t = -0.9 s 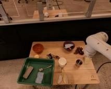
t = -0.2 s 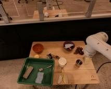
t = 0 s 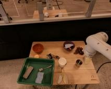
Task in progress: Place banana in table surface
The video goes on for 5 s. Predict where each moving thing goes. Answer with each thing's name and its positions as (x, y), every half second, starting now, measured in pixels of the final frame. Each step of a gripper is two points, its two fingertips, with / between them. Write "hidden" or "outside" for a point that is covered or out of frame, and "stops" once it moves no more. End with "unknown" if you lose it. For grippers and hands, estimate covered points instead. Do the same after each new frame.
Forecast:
robot gripper: (86, 63)/(87, 64) (86, 63)/(87, 64) (86, 63)/(87, 64) (86, 63)/(87, 64) (85, 64)/(87, 65) (81, 64)/(84, 68) (69, 60)/(80, 73) (64, 63)/(76, 72) (60, 66)/(73, 71) (58, 68)/(71, 72) (58, 70)/(70, 73)

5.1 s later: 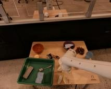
peeled yellow banana: (63, 77) (63, 77) (63, 77) (63, 77) (63, 76) (65, 73) (68, 71) (65, 73) (62, 76) (62, 77) (62, 78)
robot gripper: (58, 70)/(70, 74) (58, 71)/(69, 74) (59, 74)/(67, 75) (61, 75)/(65, 76) (62, 75)/(65, 76) (64, 73)/(66, 74) (67, 70)/(69, 71) (64, 72)/(67, 73) (61, 75)/(64, 76) (61, 76)/(64, 77) (61, 76)/(64, 78)

